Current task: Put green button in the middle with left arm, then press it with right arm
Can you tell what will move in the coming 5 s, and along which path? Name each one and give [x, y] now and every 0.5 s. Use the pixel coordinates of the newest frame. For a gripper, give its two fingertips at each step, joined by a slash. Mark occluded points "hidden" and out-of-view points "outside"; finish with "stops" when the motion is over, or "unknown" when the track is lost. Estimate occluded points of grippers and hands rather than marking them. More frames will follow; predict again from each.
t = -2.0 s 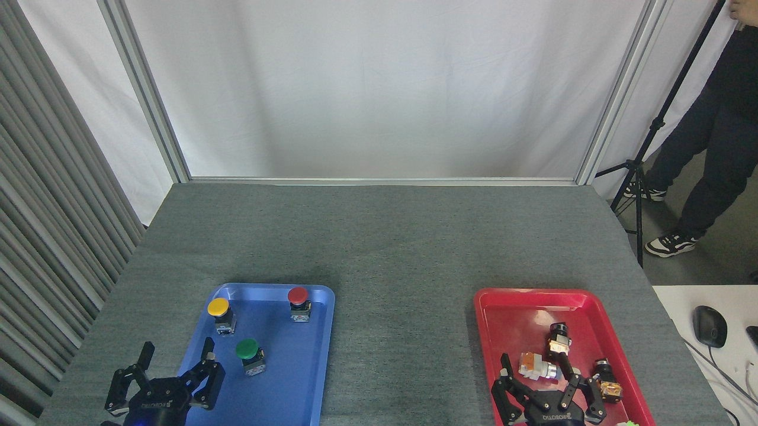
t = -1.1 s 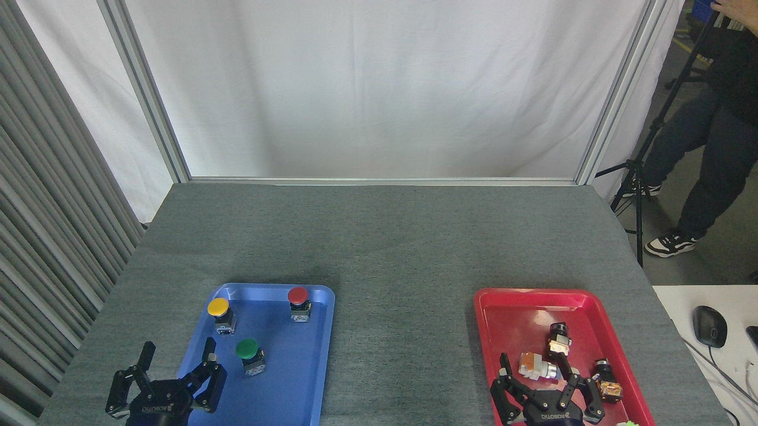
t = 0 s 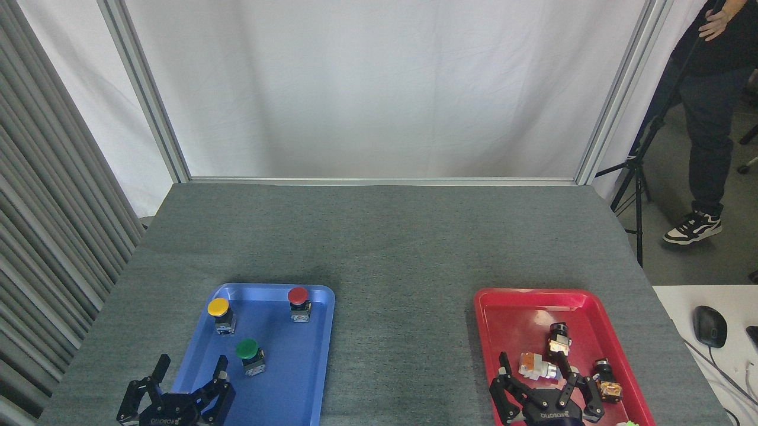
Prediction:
green push button: [250, 356] [250, 356] [250, 356] [250, 356] [250, 356] [250, 356] [257, 354] [284, 327] [376, 314] [397, 324] [395, 342]
robot's left gripper: [166, 352]/[219, 352] [165, 352]/[218, 352] [162, 354]/[215, 354] [167, 364]/[219, 365] [220, 358]/[265, 371] [240, 352]/[276, 362] [254, 352]/[265, 355] [286, 327]/[288, 328] [380, 311]/[382, 312] [399, 322]/[403, 325] [377, 323]/[413, 348]

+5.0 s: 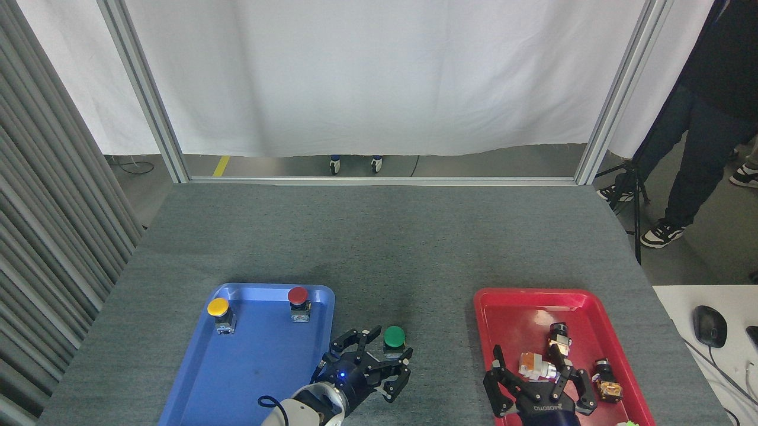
robot's left gripper: [377, 324]/[414, 349] [351, 302]/[392, 329] [238, 321]/[289, 333] [207, 327]/[259, 337] [206, 326]/[258, 336] [207, 323]/[259, 333] [207, 320]/[260, 331] [209, 318]/[261, 329] [208, 318]/[261, 328] [207, 321]/[259, 330] [200, 322]/[253, 330]
robot's right gripper: [550, 345]/[497, 347] [553, 346]/[500, 348] [554, 346]/[501, 347] [554, 345]/[502, 347] [553, 344]/[500, 345] [497, 321]/[495, 322] [435, 310]/[435, 310] [398, 318]/[398, 318] [389, 326]/[389, 326] [390, 322]/[390, 322] [436, 274]/[388, 286]

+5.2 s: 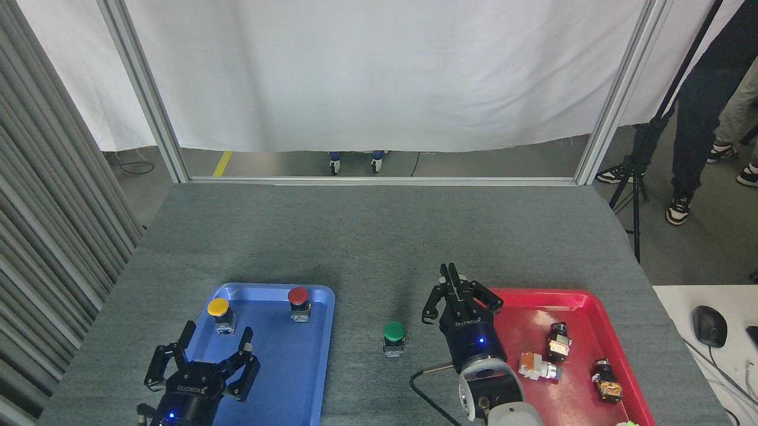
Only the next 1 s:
robot's right gripper: [476, 269]/[428, 276] [534, 290]/[486, 293] [548, 314]/[499, 315]

